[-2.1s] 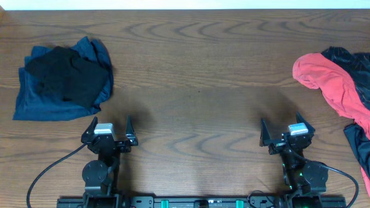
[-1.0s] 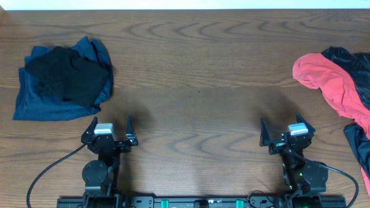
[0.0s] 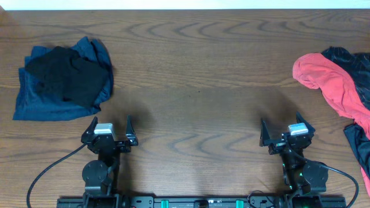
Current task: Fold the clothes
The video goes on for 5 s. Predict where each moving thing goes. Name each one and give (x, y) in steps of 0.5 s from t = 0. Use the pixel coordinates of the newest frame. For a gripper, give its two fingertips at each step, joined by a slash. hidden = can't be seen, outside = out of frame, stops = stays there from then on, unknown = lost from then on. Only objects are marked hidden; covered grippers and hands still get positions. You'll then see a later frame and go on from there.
black patterned jersey: (357, 95) (357, 95) (357, 95) (357, 95) (357, 95) (357, 95) (357, 95) (357, 95) (345, 97) (328, 99) (303, 101)
coral red garment: (338, 94) (338, 94) (338, 94) (338, 94) (338, 94) (338, 94) (338, 94) (338, 94) (338, 98) (335, 104) (324, 112)
robot's left gripper: (97, 119)/(128, 116) (104, 123)/(132, 120) (103, 118)/(132, 113) stops
robot's right gripper: (262, 119)/(293, 113) (274, 118)/(307, 118) (279, 114)/(311, 116) (307, 110)/(336, 123) (349, 127)/(368, 145) (369, 143)/outside (362, 142)/outside (367, 148)/(367, 148) (360, 100)/(360, 100) (248, 100)/(248, 100) (202, 91)/(202, 91)

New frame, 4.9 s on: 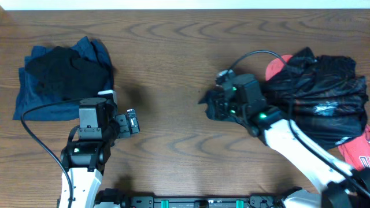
black patterned jersey: (306, 101) (294, 101) (292, 101) (292, 101) (283, 99) (262, 93) (241, 87) (228, 84) stops
robot's left gripper: (106, 119)/(134, 114) (106, 117)/(135, 112) (145, 102)/(169, 101) (193, 101)/(215, 104) (206, 101)/(208, 101) (162, 63)/(163, 63) (137, 89)/(160, 83) (167, 105)/(190, 102) (173, 89)/(174, 89) (137, 71)/(137, 71) (189, 108)/(200, 106)
robot's right gripper: (209, 97)/(209, 97) (215, 85)/(241, 79) (292, 102)/(321, 114) (298, 104)/(326, 118) (298, 104)/(326, 118) (298, 104)/(326, 118) (298, 104)/(326, 118) (298, 104)/(326, 118) (298, 107)/(326, 121) (304, 106)/(332, 121) (304, 107)/(331, 123)

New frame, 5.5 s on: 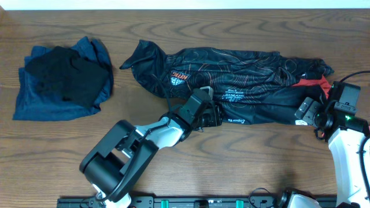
black patterned jersey: (228, 84) (228, 85) (208, 92) (205, 92) (205, 92) (204, 94) (206, 95) (213, 95) stops
coral red garment: (321, 110) (321, 110) (319, 110) (318, 110) (318, 110) (318, 111) (323, 109) (335, 104) (343, 106) stops
robot's left gripper: (214, 114)/(225, 113) (220, 120)/(220, 120) (141, 117)/(141, 117) (133, 136)/(157, 124) (164, 135)/(173, 131) (163, 142)/(163, 142) (149, 139)/(149, 139) (150, 136)/(150, 135) (150, 134)/(150, 134) (149, 137)/(159, 132) (161, 135)/(173, 131)
robot's right gripper: (303, 108)/(331, 124) (303, 108)/(331, 124) (303, 108)/(331, 124) (307, 112)/(318, 118) (306, 114)/(306, 114) (300, 110)/(300, 110) (288, 96)/(288, 96) (333, 97)/(336, 98) outside (329, 96)/(335, 103) (323, 100)/(331, 106)

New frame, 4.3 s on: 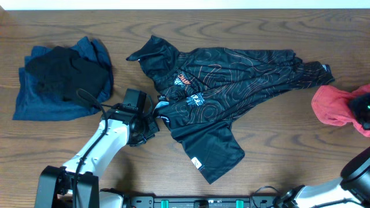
coral red garment: (345, 107) (345, 107) (349, 109) (354, 111) stops
robot's left gripper: (151, 134)/(152, 134) (158, 134)/(170, 129) (162, 135)/(175, 130) (170, 137)/(183, 132) (180, 142)/(193, 137) (173, 143)/(174, 143) (149, 129)/(150, 129) stops
robot's right gripper: (350, 98)/(354, 105) (322, 97)/(330, 104) (327, 101)/(335, 106) (353, 103)/(364, 115) (337, 82)/(348, 94) (323, 87)/(336, 98) (302, 88)/(317, 96) (277, 85)/(292, 89) (279, 87)/(293, 90) (285, 85)/(285, 85) (294, 38)/(312, 45)

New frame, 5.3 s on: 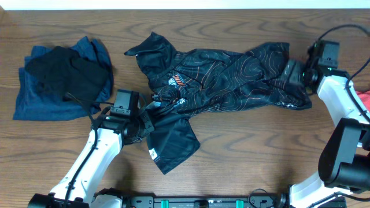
black patterned jersey: (210, 91) (210, 91) (211, 92) (210, 94) (213, 101) (217, 106) (217, 107) (217, 107) (217, 107) (217, 107) (219, 98)
robot's left gripper: (148, 128)/(149, 128) (148, 128)/(149, 128) (148, 128)/(149, 128) (144, 124)/(144, 124) (141, 127)/(142, 126) (141, 129)/(141, 129) (141, 130)/(141, 129) (141, 130)/(141, 130) (141, 128)/(141, 128) (139, 130)/(140, 130) (140, 94)/(141, 94)
robot's right gripper: (286, 76)/(311, 85) (305, 102)/(321, 110) (303, 108)/(309, 112) (324, 110)/(324, 110) (332, 118)/(332, 118) (335, 128)/(343, 133) (311, 135)/(322, 144) (308, 135)/(316, 143) (311, 137)/(311, 137) (311, 138)/(311, 138) (326, 111)/(326, 111)

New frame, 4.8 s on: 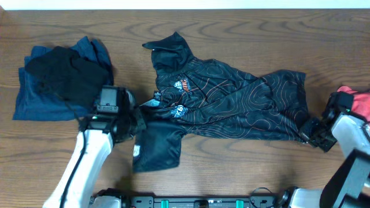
black patterned jersey: (217, 107) (223, 84) (223, 86) (223, 66) (228, 24) (236, 47) (238, 90) (236, 93) (235, 94) stops
robot's left gripper: (143, 121)/(143, 120) (117, 65)/(117, 65) (88, 47)/(89, 47) (115, 3)/(115, 3) outside (148, 55)/(148, 55) (151, 128)/(152, 128) (142, 127)/(143, 126) (142, 124)/(143, 124) (142, 119)/(142, 119) (142, 119)/(142, 119)
robot's right gripper: (309, 138)/(309, 138) (359, 80)/(359, 80) outside (352, 38)/(352, 38) outside (352, 76)/(352, 76) (331, 129)/(331, 129) (328, 135)/(329, 135) (323, 128)/(332, 134) (312, 120)/(322, 127) (314, 129)/(325, 136)

